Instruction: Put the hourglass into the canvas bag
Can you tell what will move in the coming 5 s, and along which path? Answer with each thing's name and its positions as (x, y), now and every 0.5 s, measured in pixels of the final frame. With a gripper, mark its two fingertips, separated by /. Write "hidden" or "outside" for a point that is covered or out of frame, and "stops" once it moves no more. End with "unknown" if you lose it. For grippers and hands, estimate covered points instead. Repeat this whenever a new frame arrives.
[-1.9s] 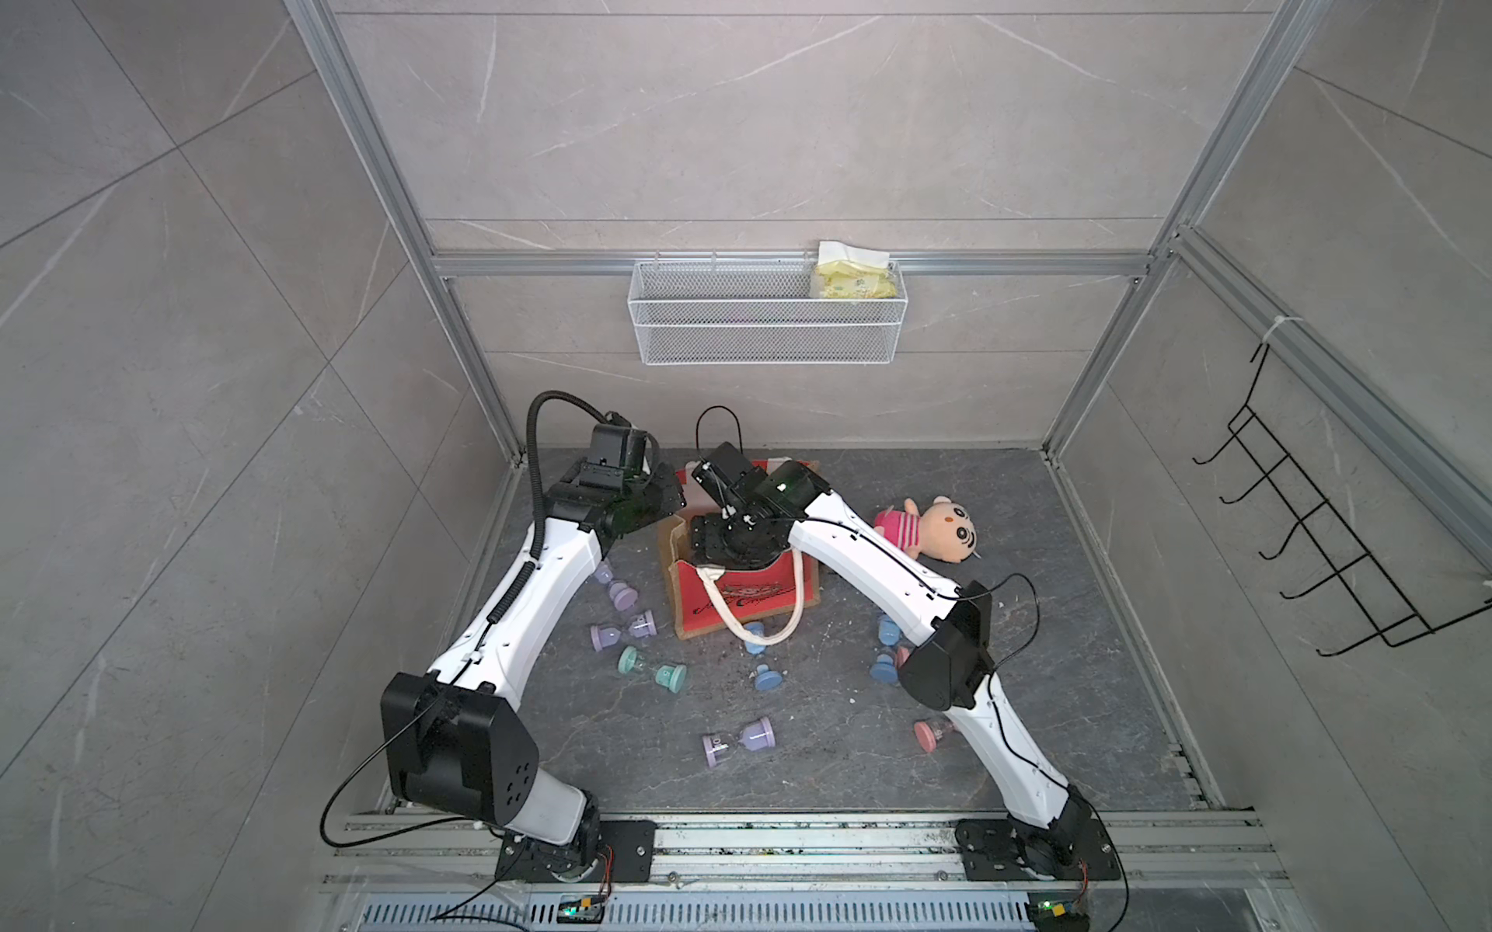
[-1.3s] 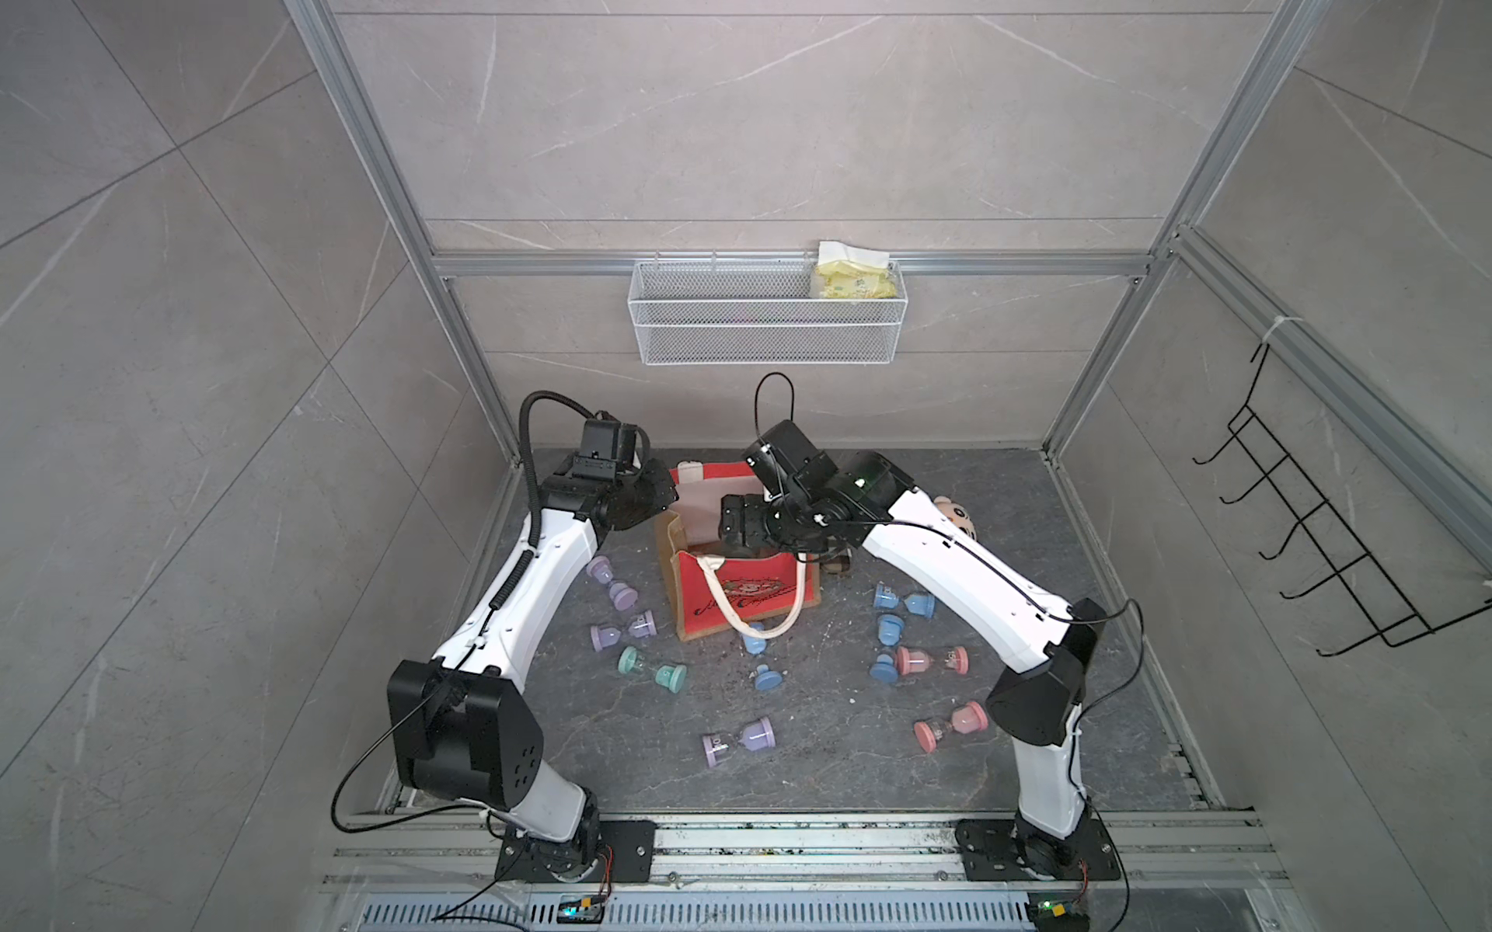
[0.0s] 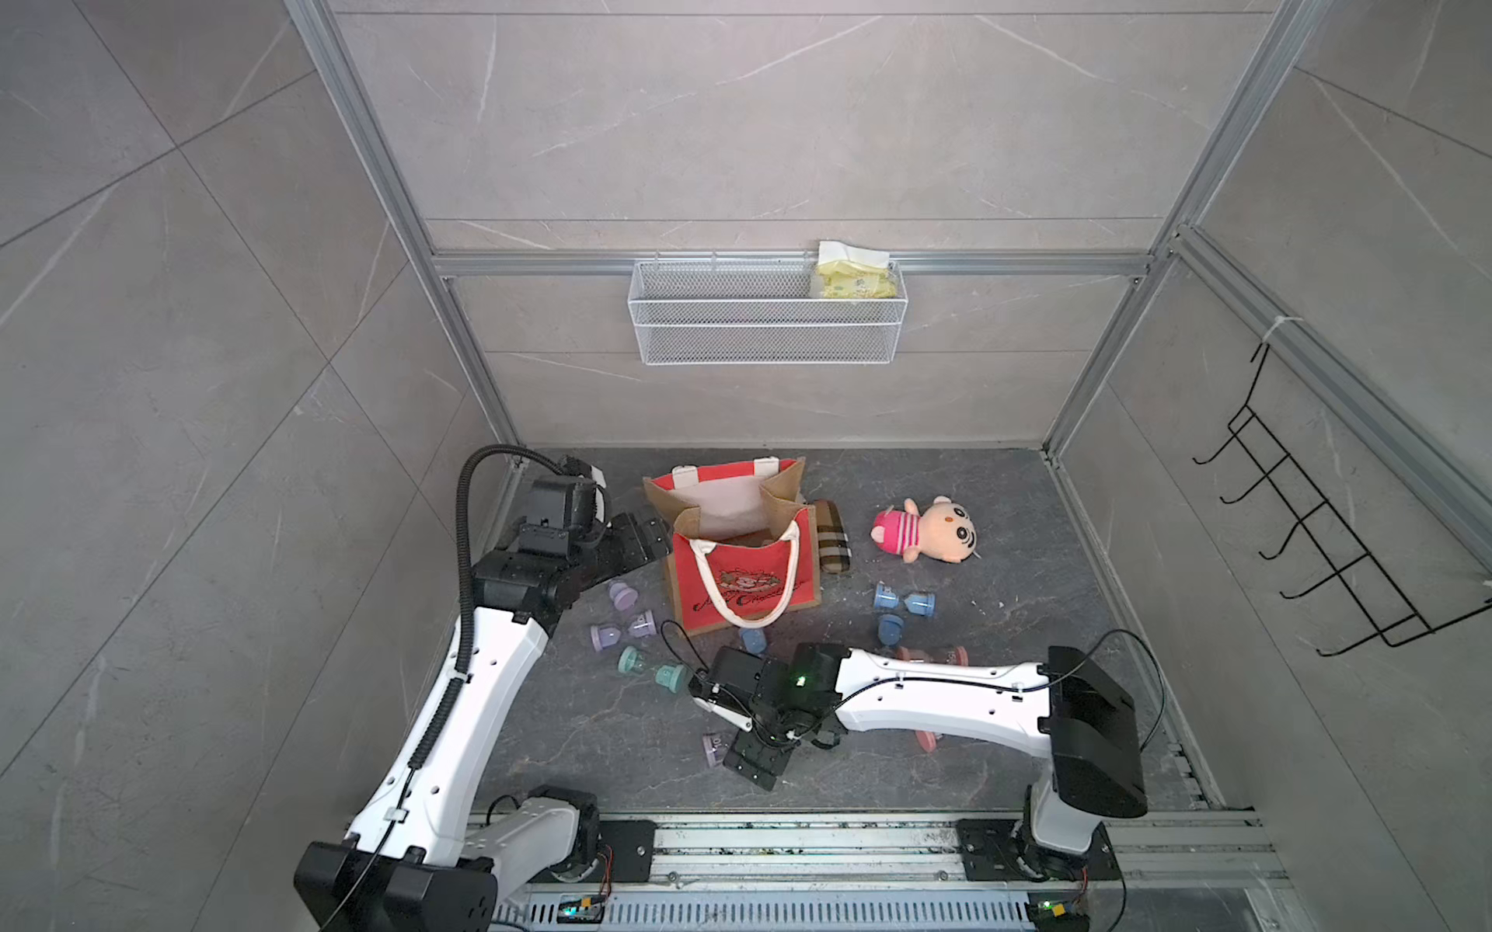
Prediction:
purple hourglass: (739, 741) (739, 743) (737, 750) (736, 745) (733, 730) (734, 712) (740, 656) (758, 543) (752, 485) (738, 471) (727, 495)
robot's left gripper: (614, 553)/(669, 527) (609, 558)/(665, 531) (608, 565)/(664, 537) (609, 565)/(664, 537) (609, 565)/(665, 537) (611, 564)/(665, 536) (597, 531)/(655, 503) (637, 507)/(680, 485) (671, 499)/(691, 489) (685, 496)/(686, 495) (686, 500)/(687, 499)
robot's right gripper: (744, 771)/(770, 716) (747, 771)/(764, 719) (748, 771)/(761, 731) (754, 768)/(764, 737) (758, 763)/(765, 745) (757, 757)/(766, 736) (759, 713)/(771, 692) (760, 585)/(779, 572) (755, 538)/(775, 532) (725, 513)/(746, 509) (733, 540)/(753, 535)

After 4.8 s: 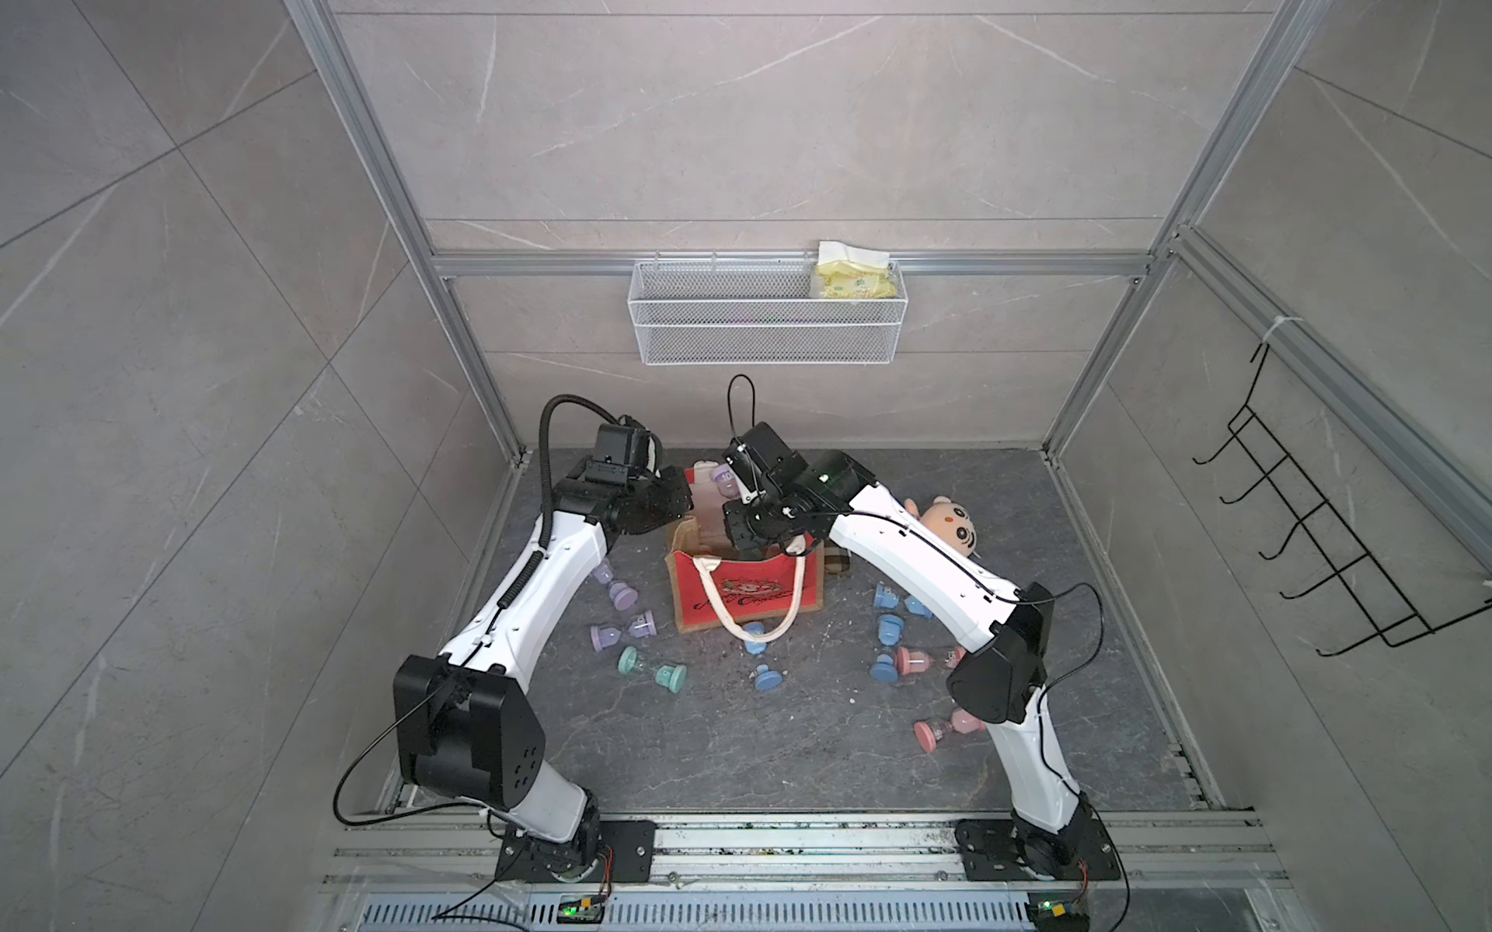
purple hourglass: (732, 487) (718, 510) (715, 536) (716, 545) hidden hidden hidden hidden hidden hidden hidden
robot's left gripper: (684, 498)/(686, 498) (690, 503)/(691, 502) (685, 505)/(686, 505) (684, 505)/(686, 505) (682, 504)/(683, 504) (676, 505)/(677, 504) (663, 502)/(686, 490) (631, 510)/(684, 486) (626, 546)/(680, 521) stops
robot's right gripper: (730, 533)/(750, 528) (728, 555)/(748, 550) (723, 577)/(742, 573) (720, 586)/(743, 581) (706, 569)/(743, 562) (708, 519)/(757, 512) (757, 538)/(811, 527) (758, 675)/(812, 649) (740, 697)/(786, 680) (743, 689)/(783, 676) (744, 677)/(775, 668)

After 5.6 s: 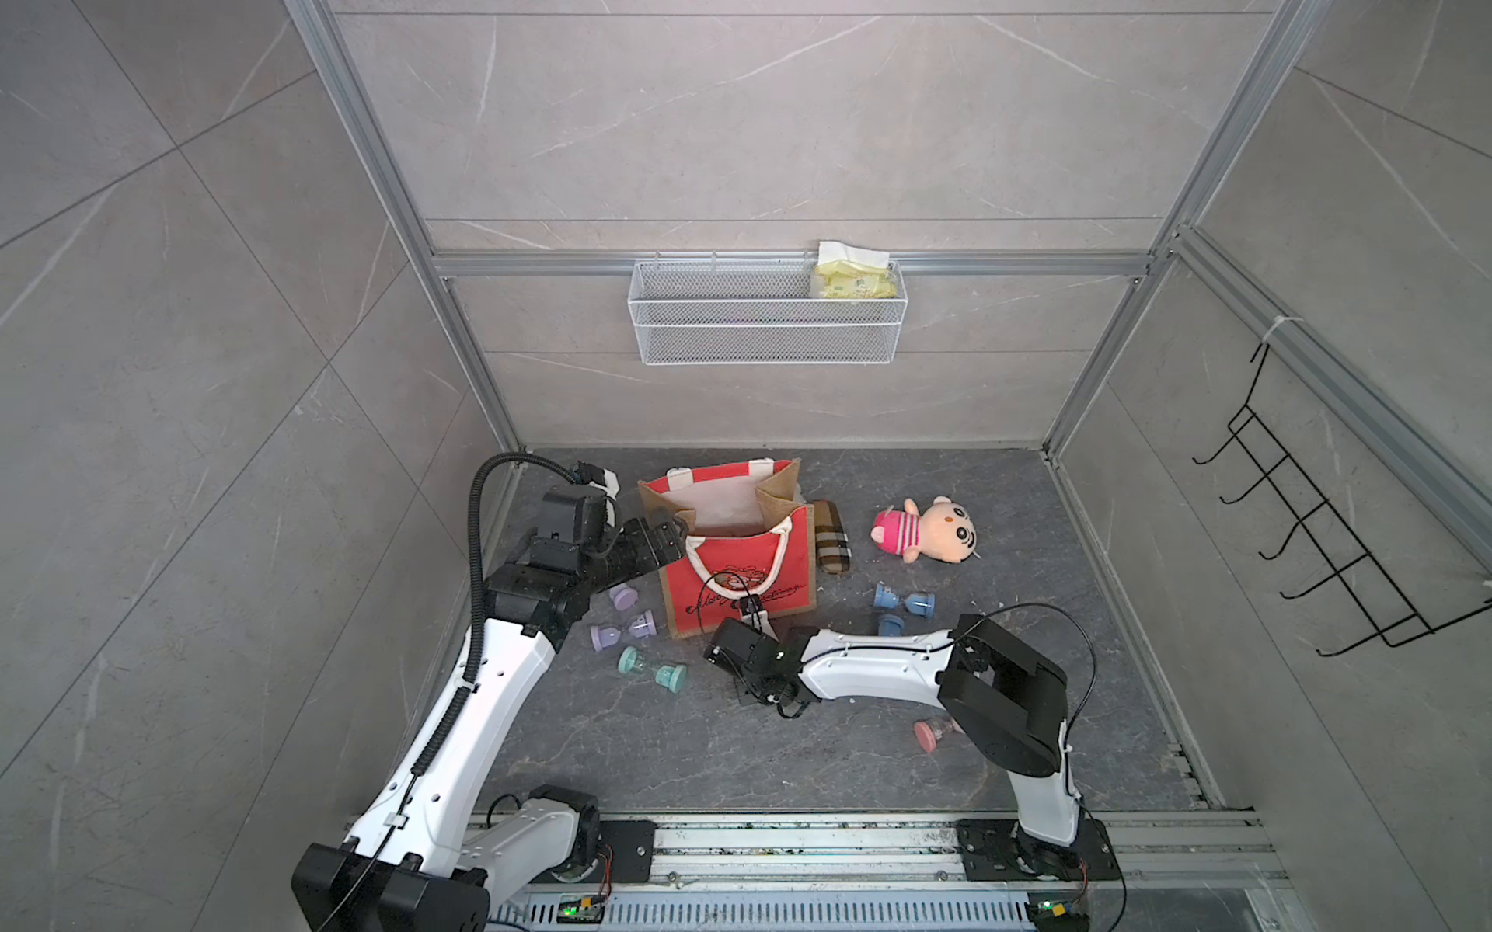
blue hourglass: hidden hidden (786, 676) (804, 676) (797, 669) (791, 667) (787, 666) (786, 666) (790, 666) (811, 620) (772, 525)
robot's left gripper: (631, 551)/(684, 527) (631, 546)/(684, 521) (630, 529)/(684, 504) (629, 530)/(683, 504) (629, 530)/(683, 504) (628, 530)/(682, 504) (626, 530)/(680, 504) (625, 530)/(679, 504) (624, 530)/(679, 505) (635, 503)/(688, 482) (660, 508)/(689, 496)
robot's right gripper: (749, 675)/(772, 668) (761, 685)/(785, 678) (779, 690)/(803, 681) (798, 676)/(823, 669) (786, 669)/(811, 662) (778, 659)/(802, 653) (770, 666)/(814, 654) (777, 668)/(804, 660) (784, 666)/(805, 659) (799, 613)/(822, 607) (767, 509)/(791, 506)

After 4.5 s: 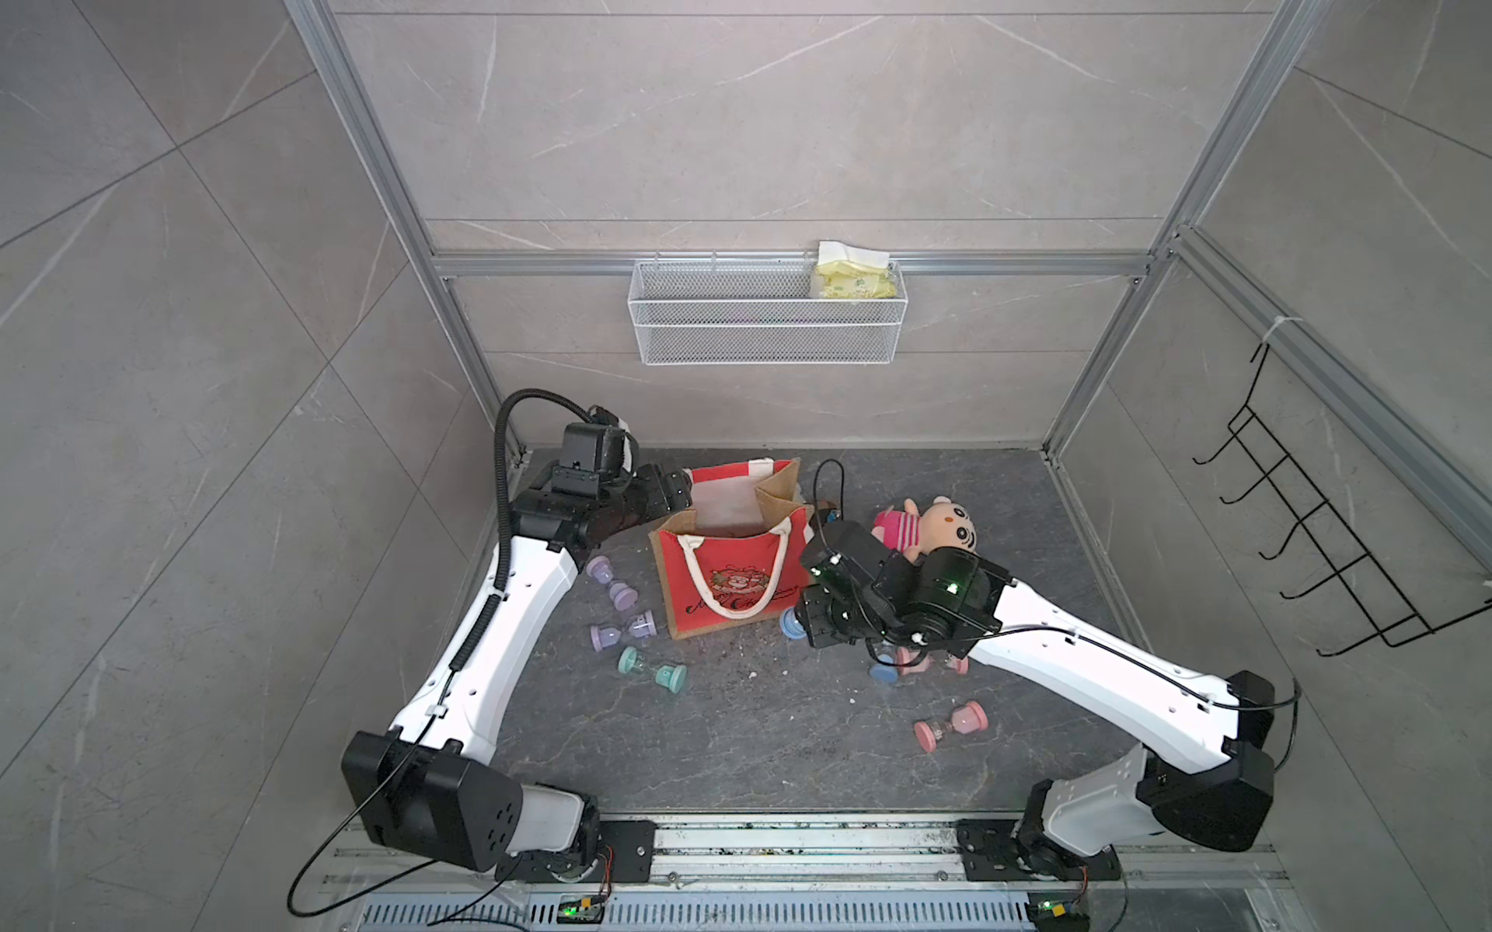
blue hourglass: (811, 620) (772, 525) hidden hidden hidden hidden hidden hidden hidden hidden hidden
robot's left gripper: (635, 503)/(688, 482) (660, 508)/(689, 496) (672, 498)/(674, 498) (677, 501)/(678, 501) stops
robot's right gripper: (799, 613)/(822, 608) (767, 509)/(791, 506) (710, 497)/(732, 494) (707, 534)/(727, 530) (707, 548)/(727, 544) (697, 535)/(739, 527) (719, 489)/(780, 482) (868, 560)/(936, 560) (879, 671)/(926, 679) (861, 671)/(901, 681) (861, 667)/(894, 675)

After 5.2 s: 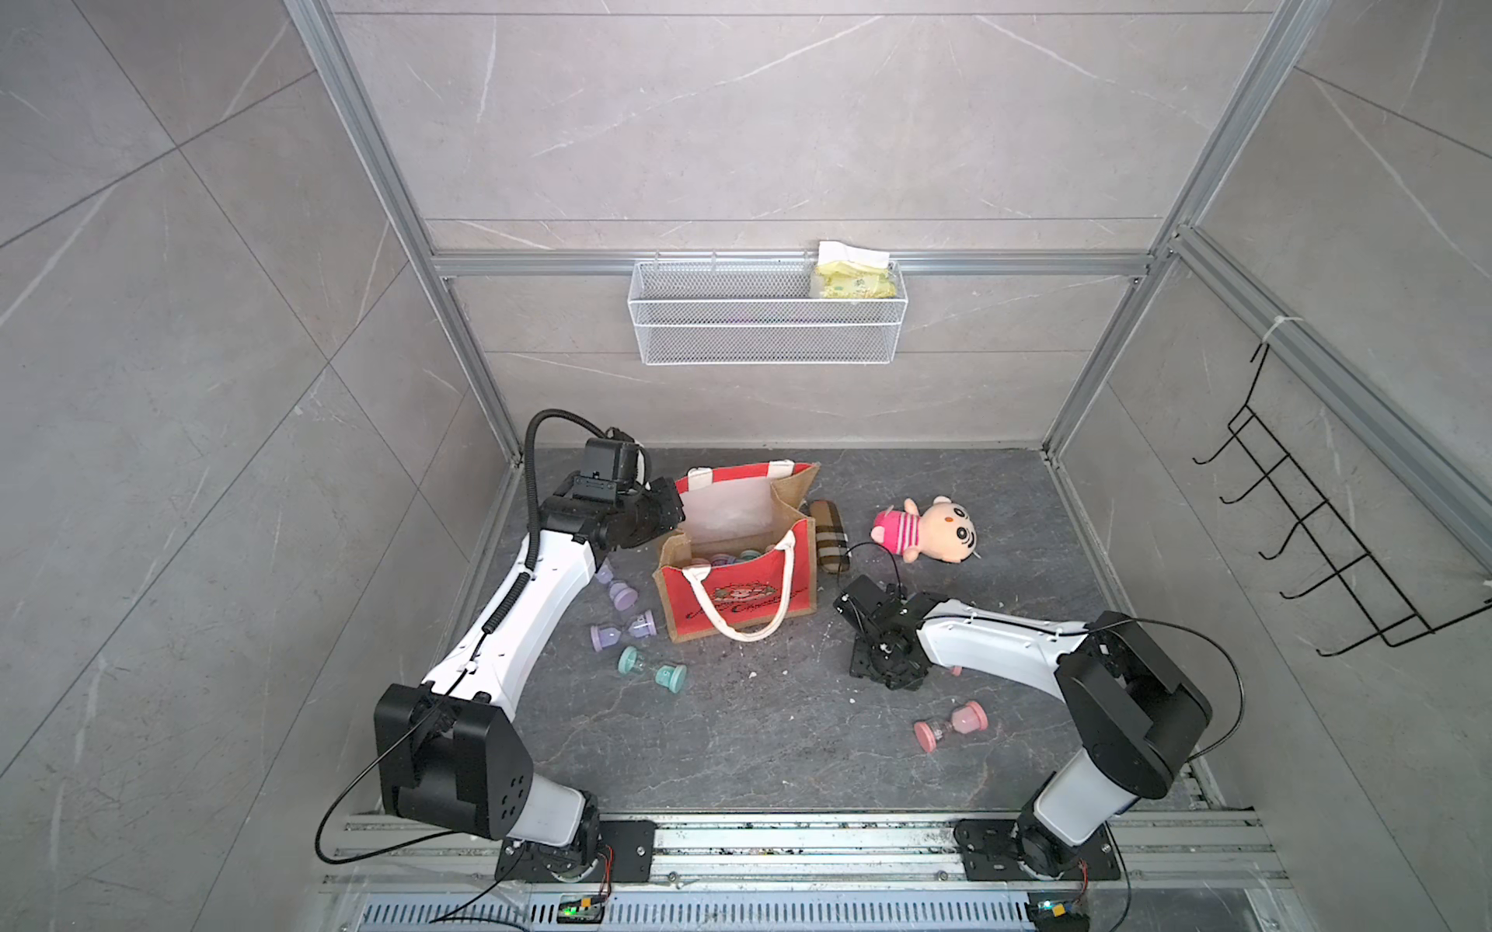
blue hourglass: hidden hidden hidden hidden (883, 575) (821, 496) (734, 495) (730, 517) hidden hidden (732, 556)
robot's right gripper: (861, 668)/(894, 675) (866, 670)/(892, 675) (862, 671)/(884, 676) (860, 655)/(883, 659) (873, 607)/(895, 609) (798, 538)/(820, 535) (722, 534)/(742, 530) (723, 552)/(743, 549) (719, 559)/(739, 557) (708, 556)/(748, 551) (718, 527)/(767, 524)

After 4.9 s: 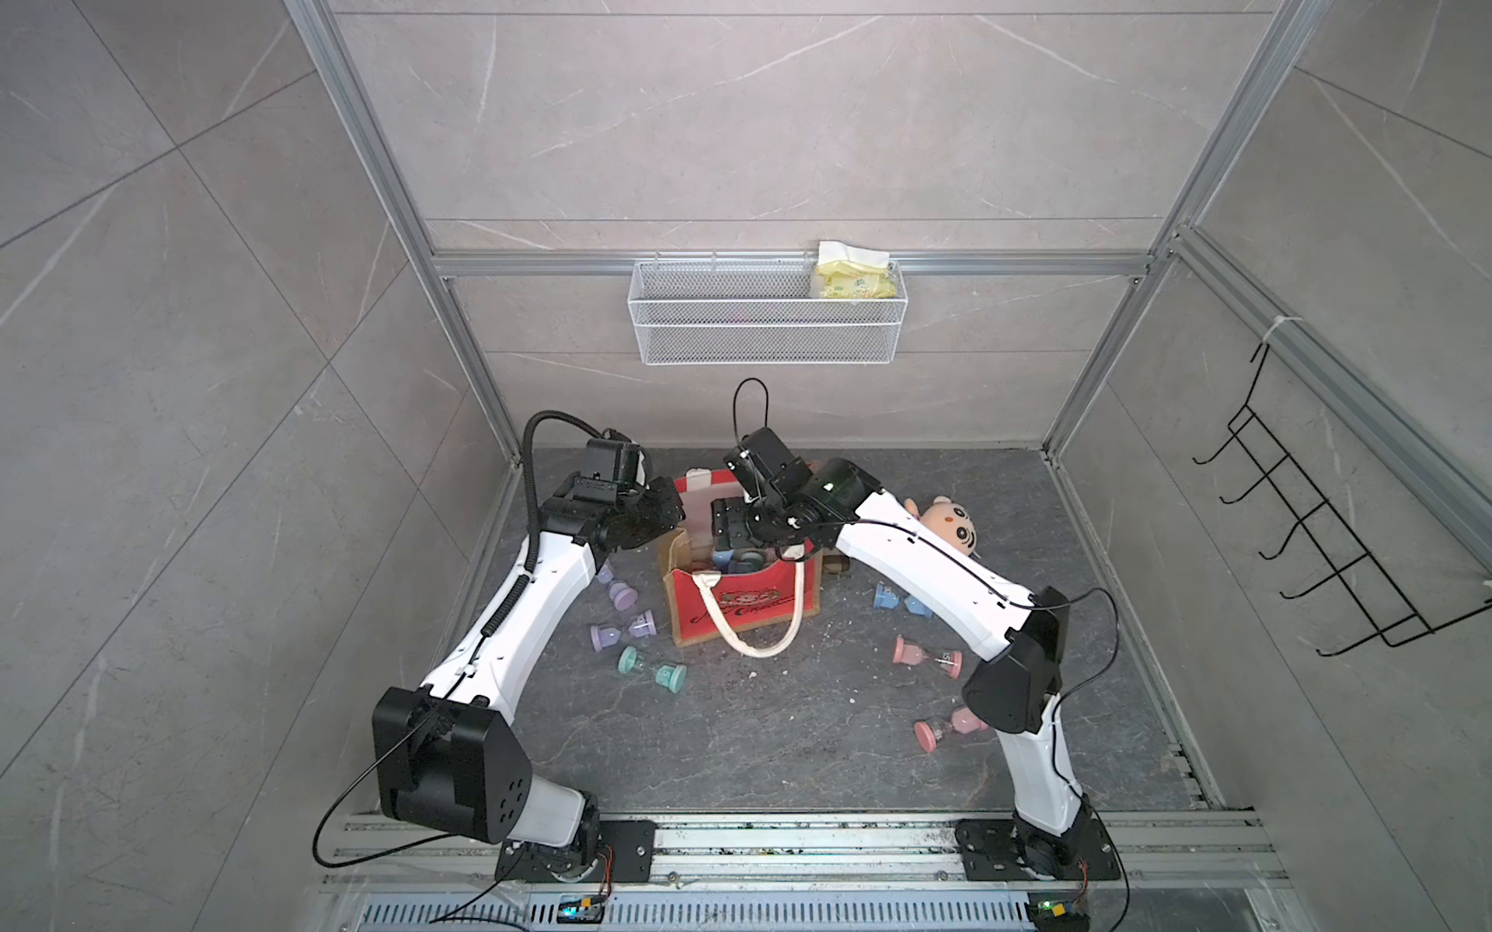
pink hourglass: (928, 657) (928, 657) (928, 657) (928, 657) (930, 665) (930, 664) (930, 662) (929, 657) (920, 644) (896, 640) (888, 636)
robot's left gripper: (676, 509)/(678, 508) (663, 500)/(680, 490) (650, 503)/(688, 486) (659, 521)/(716, 503) stops
robot's right gripper: (714, 531)/(761, 528) (767, 510)/(823, 509) (883, 579)/(947, 583) (900, 611)/(957, 624) (896, 643)/(951, 654) (905, 638)/(962, 649) (920, 659)/(981, 666) (913, 665)/(973, 669) (894, 652)/(951, 652) (859, 652)/(913, 647) (850, 651)/(894, 641)

